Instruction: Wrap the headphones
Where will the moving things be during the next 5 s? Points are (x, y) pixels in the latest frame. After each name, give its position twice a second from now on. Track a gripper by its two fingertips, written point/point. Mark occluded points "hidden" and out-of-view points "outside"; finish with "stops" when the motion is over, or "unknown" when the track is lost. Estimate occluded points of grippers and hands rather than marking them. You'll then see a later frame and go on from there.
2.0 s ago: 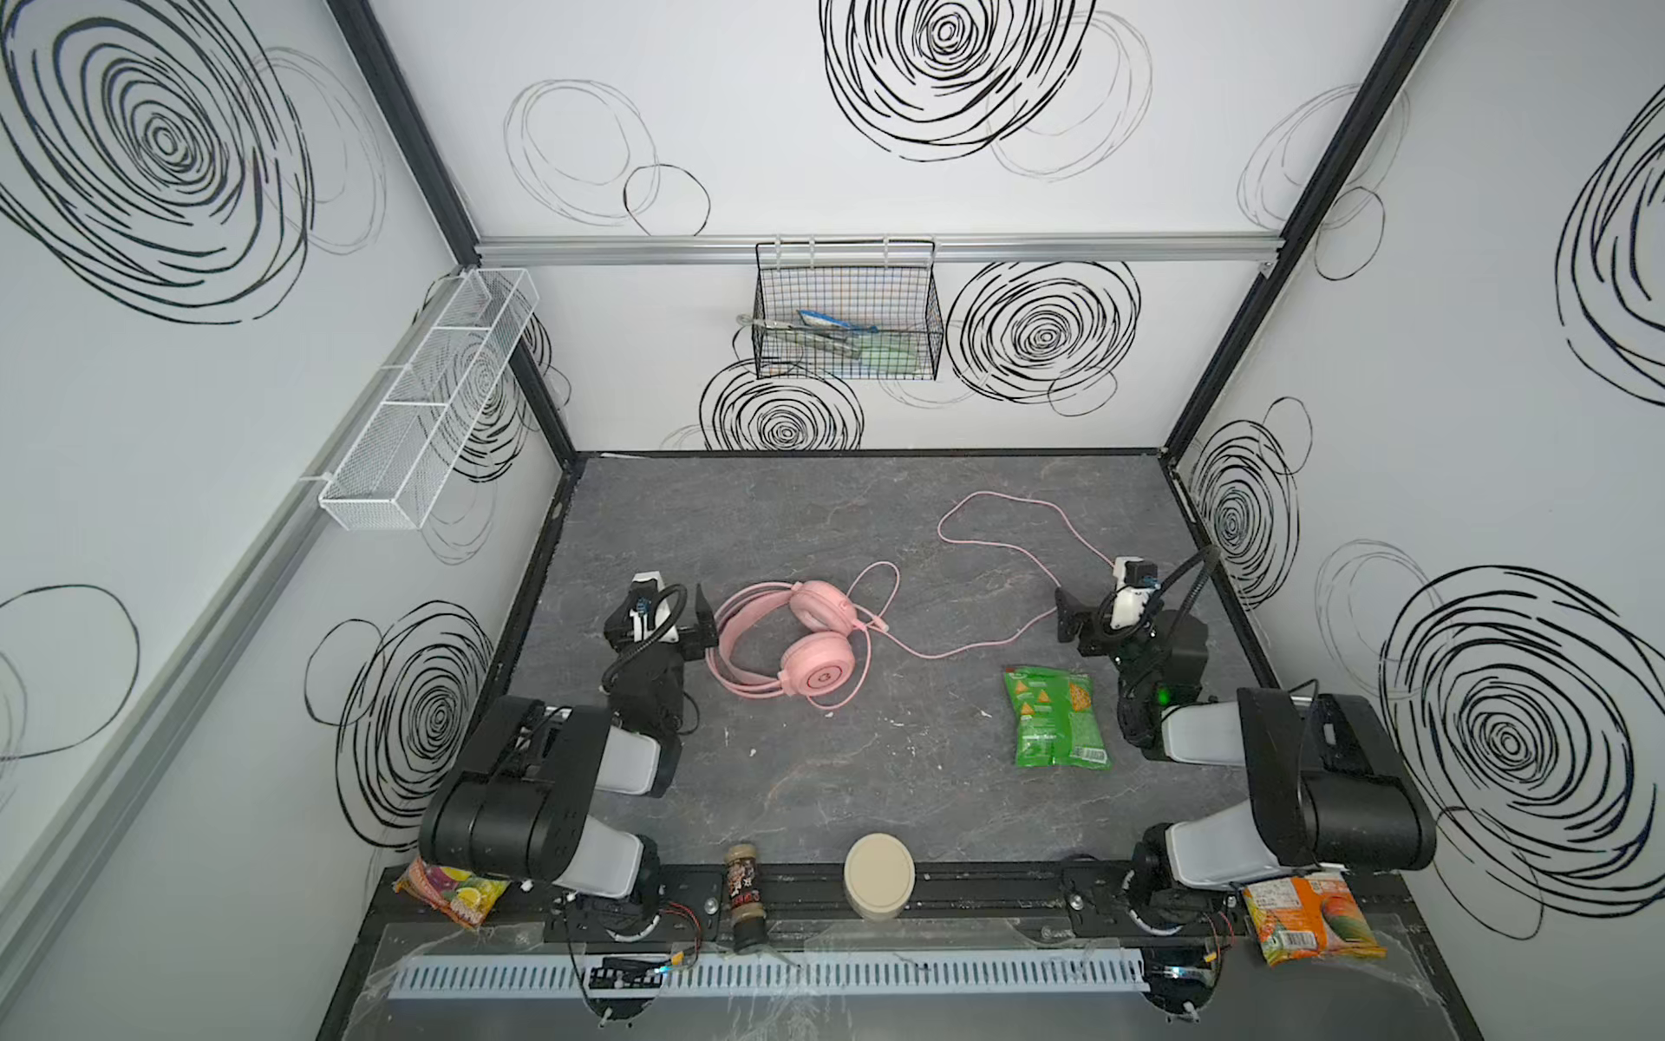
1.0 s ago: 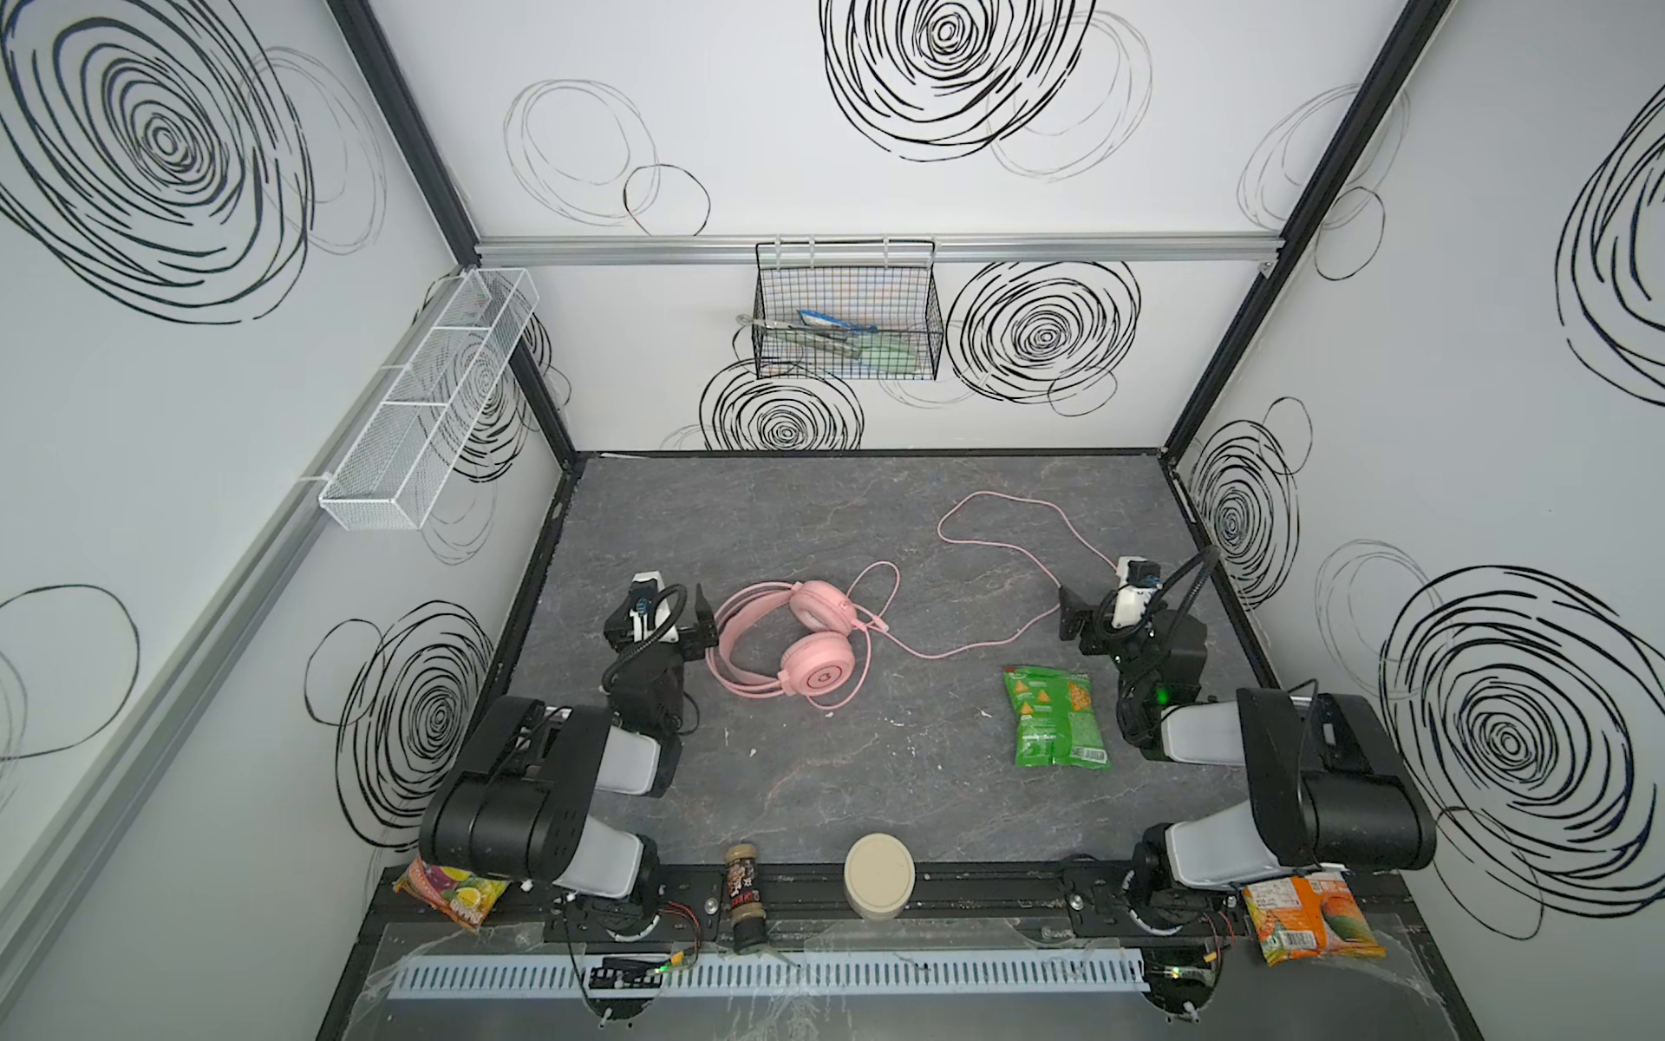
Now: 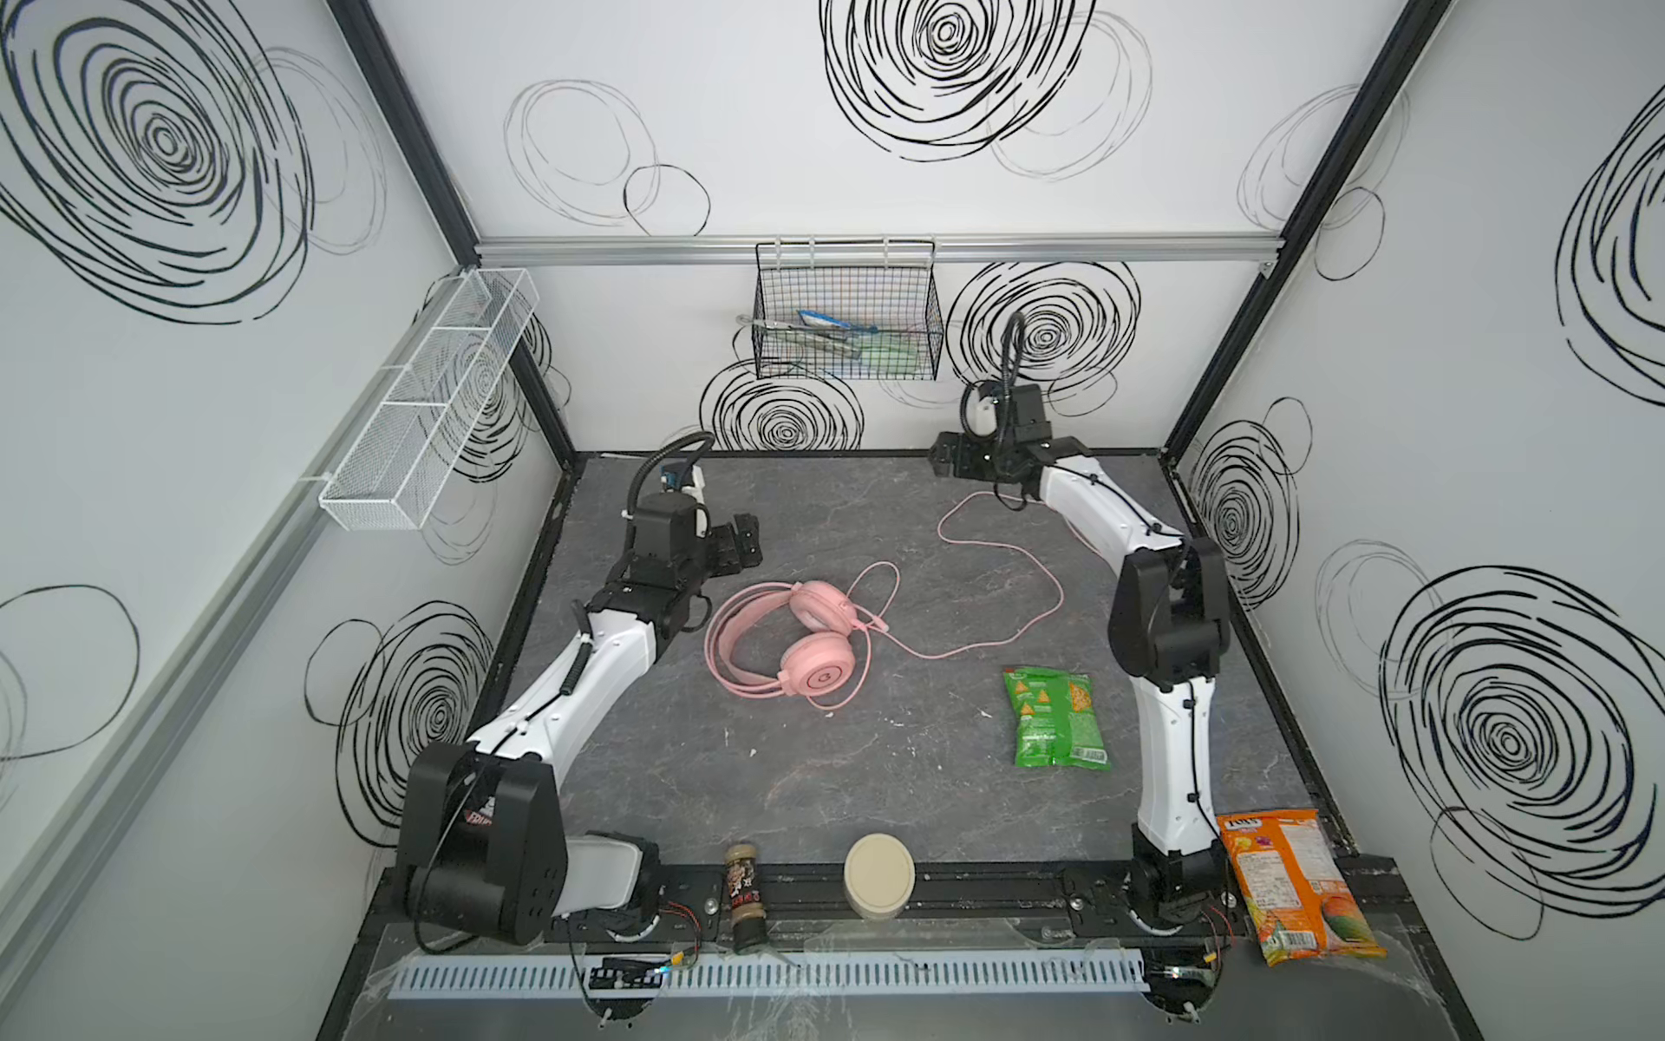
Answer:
pink wired headphones: (799, 640) (799, 640) (799, 640) (799, 640) (808, 640) (812, 624) (819, 564) (837, 504) (834, 461) (809, 433) (807, 417)
robot's left gripper: (696, 530)/(754, 520) (674, 593)/(730, 578) (674, 635)/(730, 620) (693, 658)/(749, 645) (721, 649)/(740, 645) (723, 632)/(726, 631) (727, 576)/(730, 575) (730, 496)/(733, 496) (694, 483)/(698, 482) (683, 465)/(686, 464) (697, 450)/(700, 448)
robot's right gripper: (935, 451)/(983, 455) (846, 512)/(894, 503) (858, 530)/(906, 517) (881, 542)/(927, 532) (897, 534)/(943, 526) (920, 511)/(958, 506) (969, 483)/(1002, 491) (977, 507)/(1002, 501) (958, 567)/(978, 528) (968, 593)/(989, 544) (952, 587)/(977, 543)

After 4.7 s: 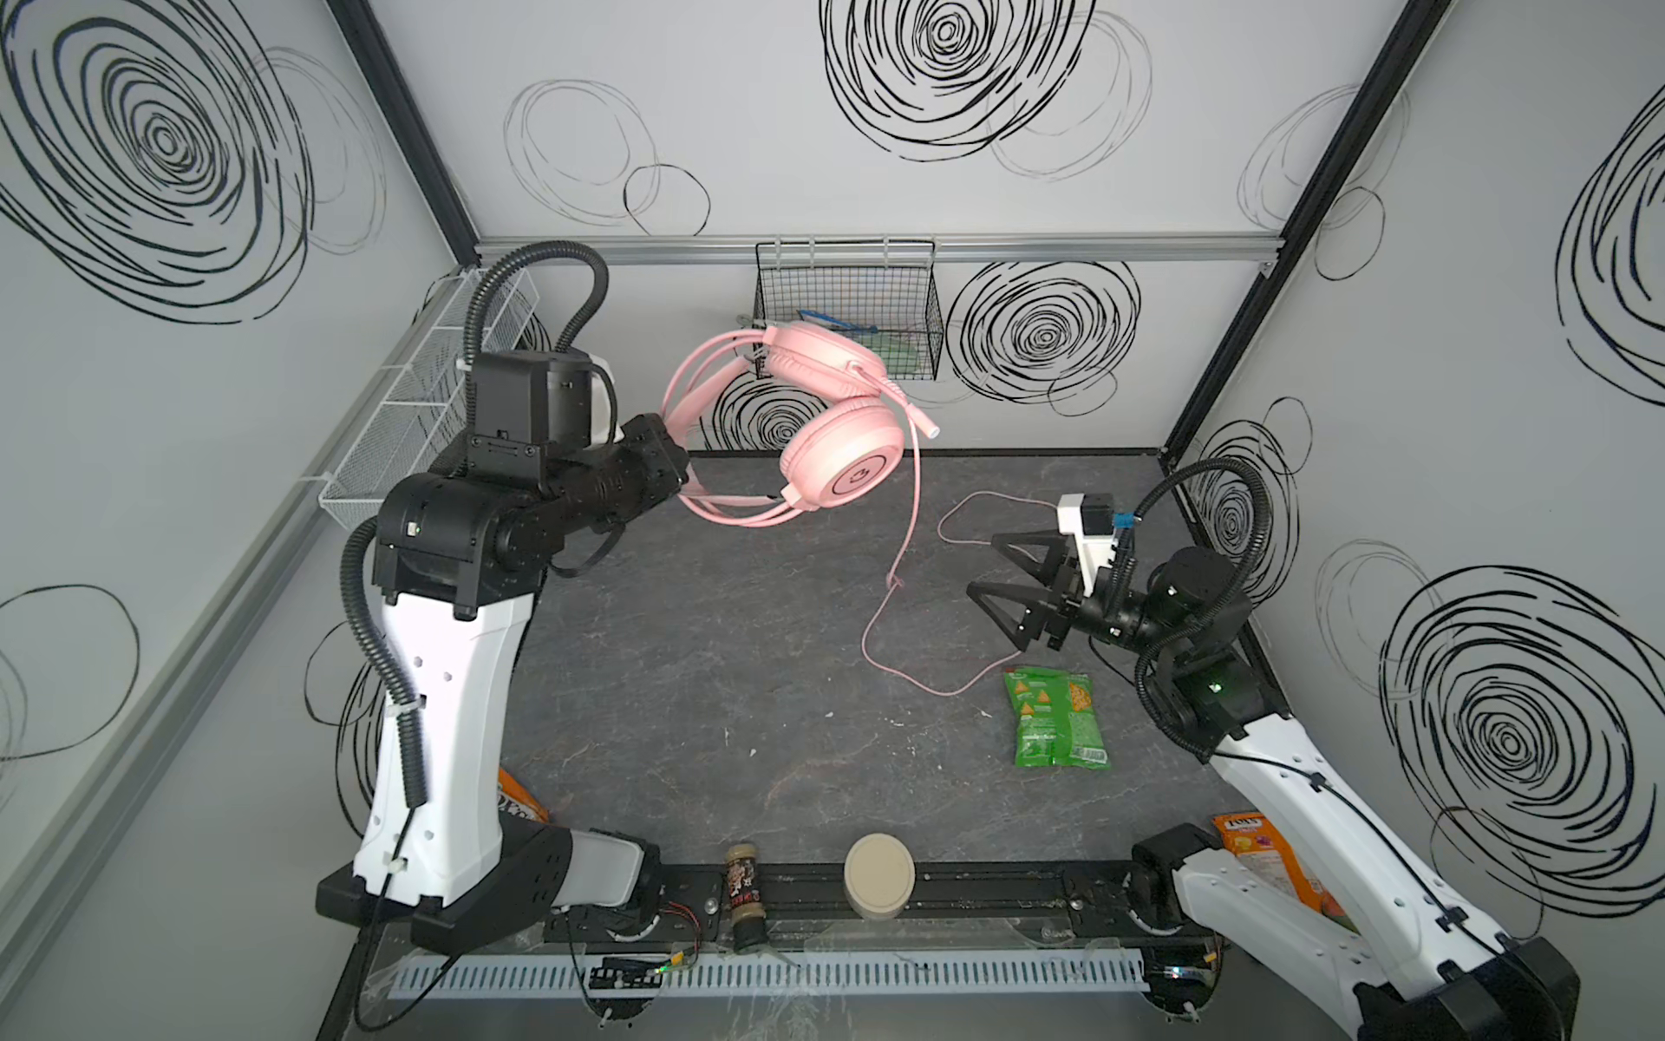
pink wired headphones: (801, 424) (810, 413) (818, 402) (820, 399) (818, 395) (812, 390) (791, 379) (749, 374) (720, 399) (732, 428) (751, 447)
robot's left gripper: (684, 457)/(687, 456) (701, 450)/(703, 448) (710, 450)/(713, 448) (720, 451)/(723, 449) (724, 455)/(726, 453) (719, 453)/(721, 451) (703, 451)/(705, 448) (657, 441)/(659, 438) (582, 435)/(585, 433) (600, 454)/(603, 453) (606, 451)/(610, 450)
robot's right gripper: (968, 589)/(990, 542) (933, 604)/(956, 563) (911, 625)/(929, 585) (882, 629)/(900, 585) (842, 599)/(859, 556) (843, 591)/(847, 579) (862, 580)/(862, 579) (899, 609)/(900, 608) (980, 558)/(982, 557) (1019, 452)/(1021, 450) (1046, 389)/(1048, 387)

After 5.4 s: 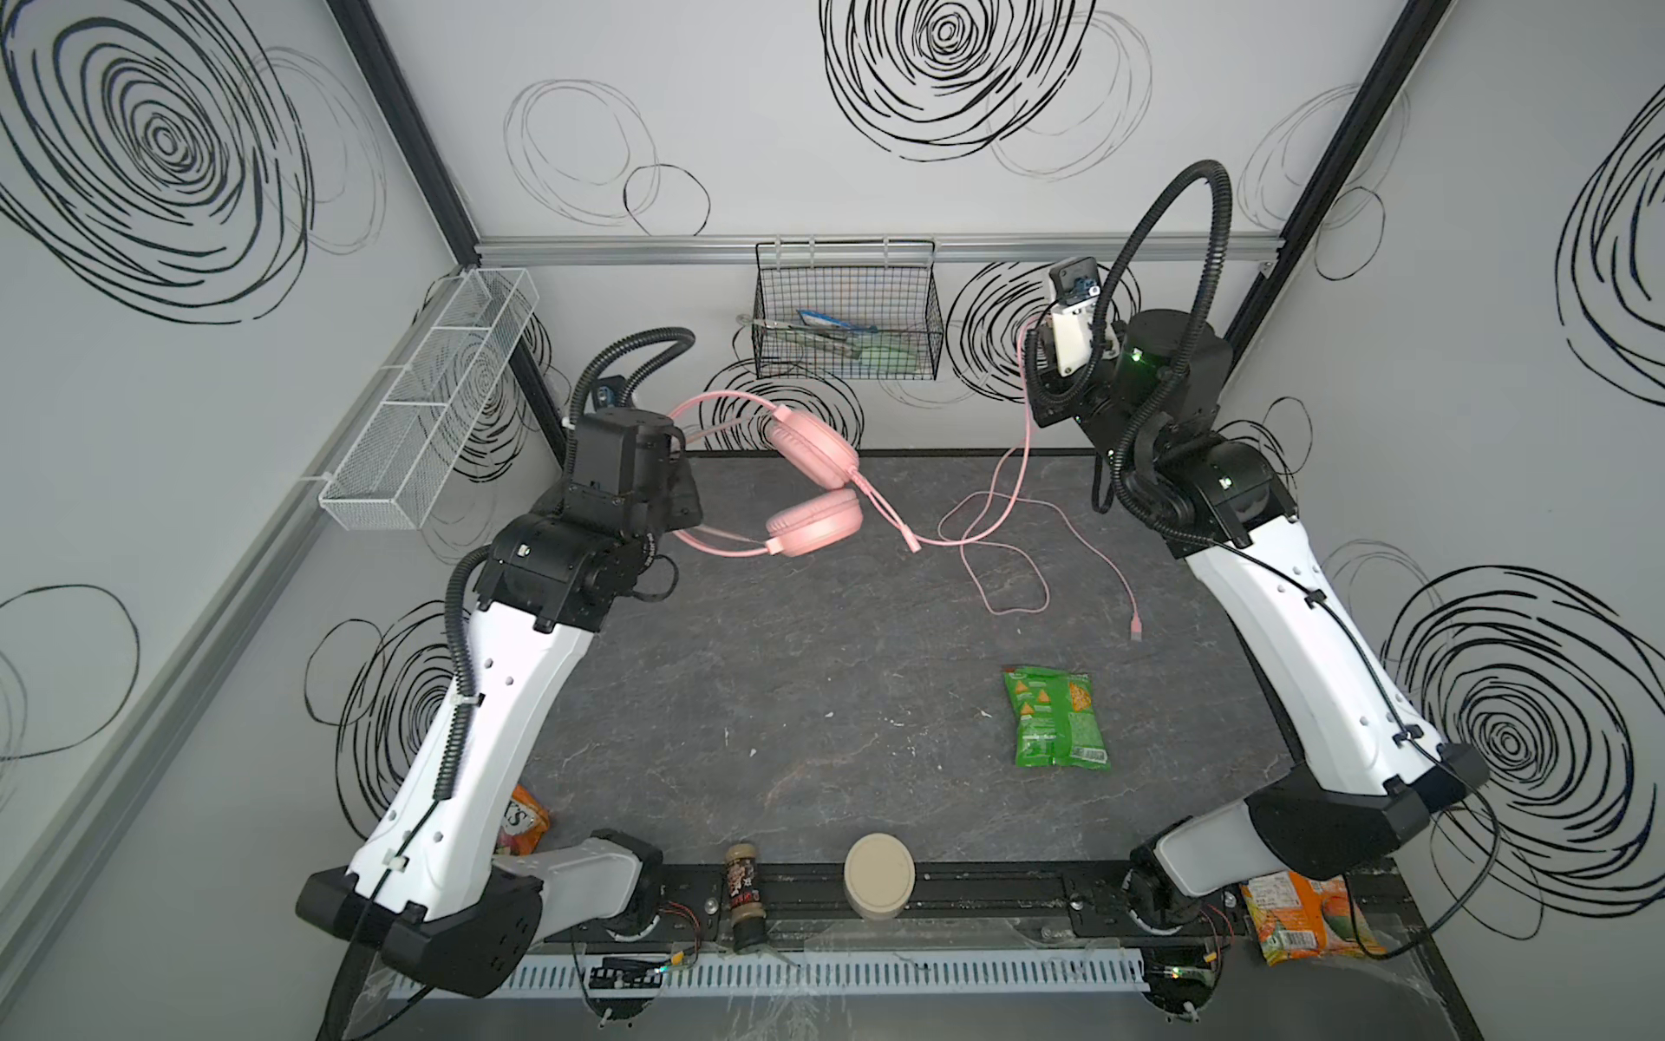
pink wired headphones: (786, 481) (853, 547) (894, 593) (917, 588) (886, 557) (833, 528) (815, 516) (804, 505) (795, 492) (803, 473) (804, 460)
robot's left gripper: (653, 472)/(657, 471) (734, 495)/(738, 496) (784, 531)/(788, 532) (811, 542)/(814, 543) (791, 555)/(794, 555) (734, 547)/(737, 546) (728, 535)/(730, 533) (702, 525)/(705, 523) (694, 519)/(697, 517) (713, 502)/(716, 500) (708, 488)/(710, 486)
robot's right gripper: (1043, 330)/(1046, 329) (980, 327)/(982, 326) (954, 335)/(956, 335) (935, 347)/(937, 346) (868, 398)/(870, 397) (846, 437)/(848, 436) (838, 485)/(840, 484) (891, 433)/(892, 432) (850, 470)/(851, 468) (838, 500)/(839, 498) (877, 487)/(879, 486)

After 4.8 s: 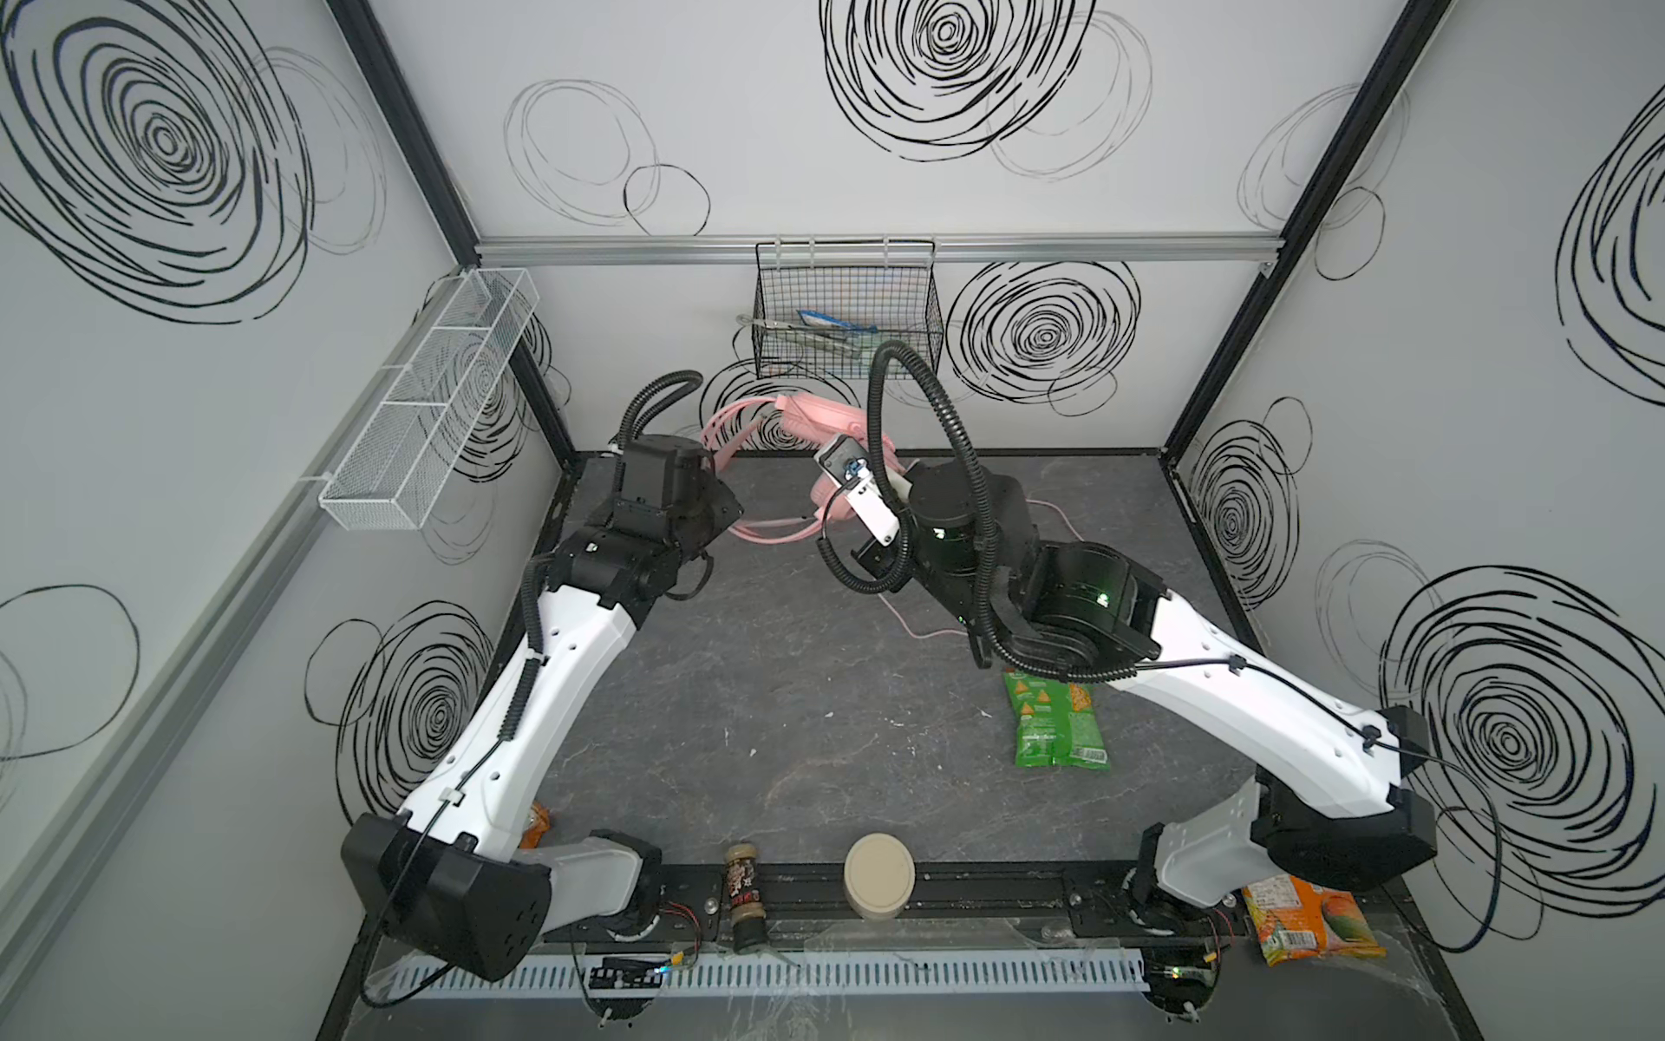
pink wired headphones: (804, 466) (804, 453) (811, 448) (818, 438) (824, 414) (838, 384) (864, 384) (884, 395) (886, 400) (886, 391) (897, 392)
robot's left gripper: (714, 498)/(716, 496) (702, 481)/(704, 479) (709, 478)/(711, 476) (728, 485)/(730, 483) (740, 456)/(741, 453) (747, 435)/(748, 432) (773, 427)/(774, 424) (796, 429)/(797, 427) (808, 435)/(809, 433) (809, 420)/(810, 419) (818, 425)/(820, 423)
robot's right gripper: (859, 485)/(861, 483) (898, 475)/(899, 473) (879, 493)/(880, 491) (815, 529)/(816, 528) (869, 511)/(873, 506) (890, 520)/(895, 515) (910, 514)/(913, 510) (917, 505)/(920, 501) (910, 505)/(913, 501) (892, 532)/(906, 514) (885, 538)/(903, 514)

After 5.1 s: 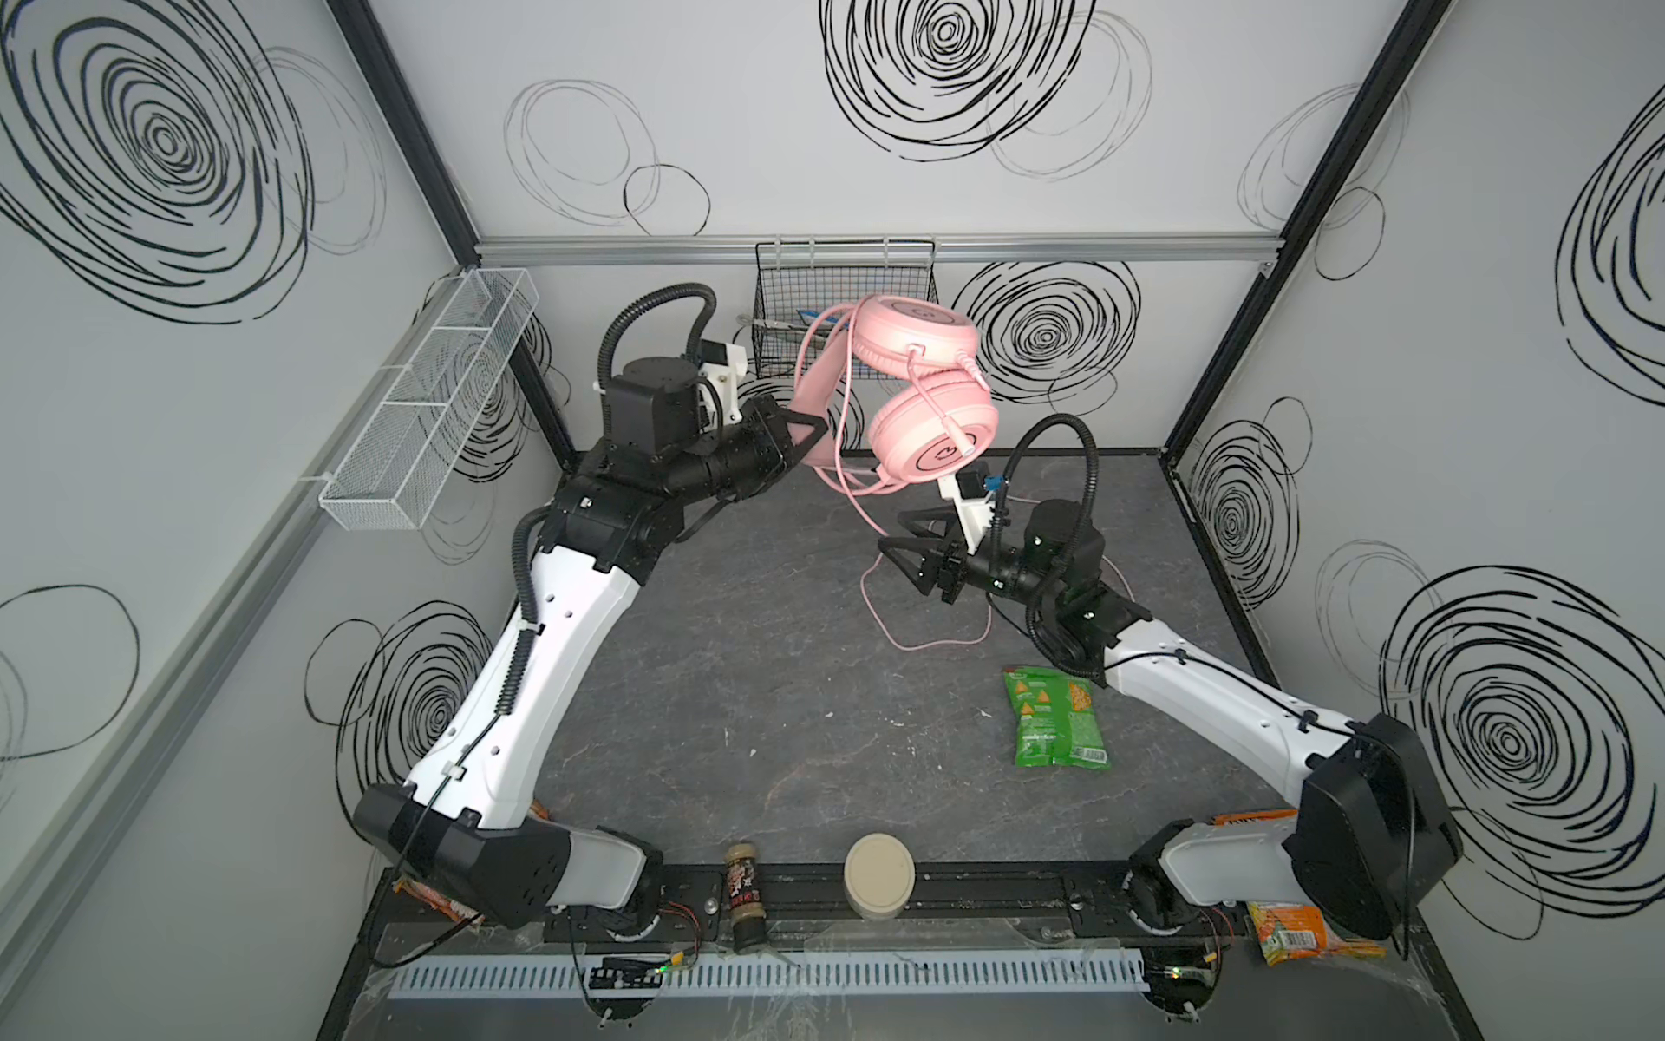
pink wired headphones: (900, 393) (926, 396) (944, 401) (947, 408) (949, 415) (955, 416) (960, 416) (937, 411) (878, 398) (835, 379) (848, 383)
robot's left gripper: (824, 427)/(825, 425) (846, 431)/(848, 430) (856, 435)/(858, 433) (864, 435)/(866, 434) (836, 442)/(838, 441) (841, 442)/(843, 440) (849, 446)/(851, 444) (836, 445)/(839, 444) (779, 446)/(781, 444) (754, 421)/(755, 419) (753, 409)/(755, 407)
robot's right gripper: (879, 542)/(898, 518) (876, 545)/(895, 519) (870, 545)/(890, 519) (855, 559)/(872, 529) (927, 528)/(952, 495) (884, 605)/(898, 561) (858, 607)/(869, 570) (890, 557)/(891, 556) (924, 550)/(924, 549) (944, 597)/(944, 596) (949, 589)/(949, 588)

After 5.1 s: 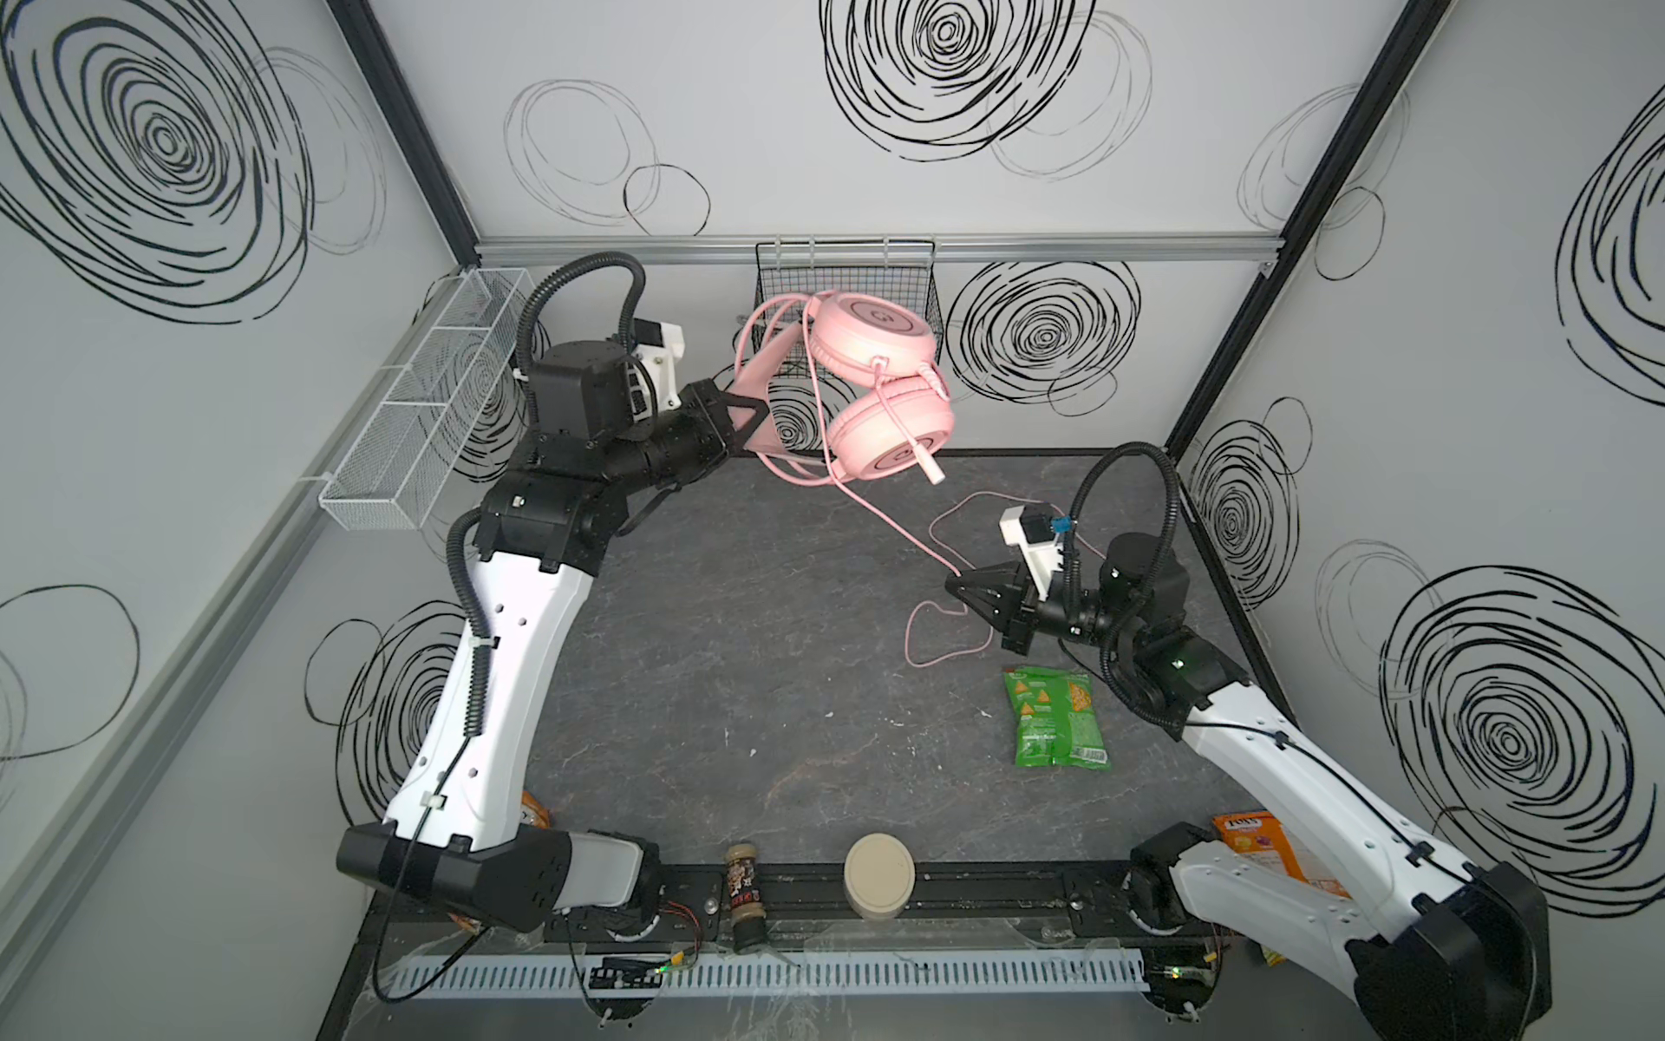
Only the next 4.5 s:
pink wired headphones: (853, 385) (872, 426) (903, 506) (905, 547) (909, 551) (929, 537) (940, 519) (934, 500) (898, 458) (864, 439)
robot's left gripper: (762, 408)/(764, 407) (775, 420)/(777, 420) (790, 468)/(793, 468) (792, 483)/(796, 485) (802, 474)/(805, 476) (815, 456)/(818, 457) (825, 474)/(829, 476) (811, 464)/(815, 465) (783, 442)/(786, 443) (776, 441)/(780, 441)
robot's right gripper: (948, 582)/(949, 581) (958, 508)/(959, 507) (982, 479)/(983, 479) (974, 503)/(975, 502) (982, 489)/(983, 489) (1006, 496)/(1010, 492) (988, 462)/(991, 459) (975, 450)/(978, 448) (969, 458)/(971, 457) (961, 485)/(962, 483)

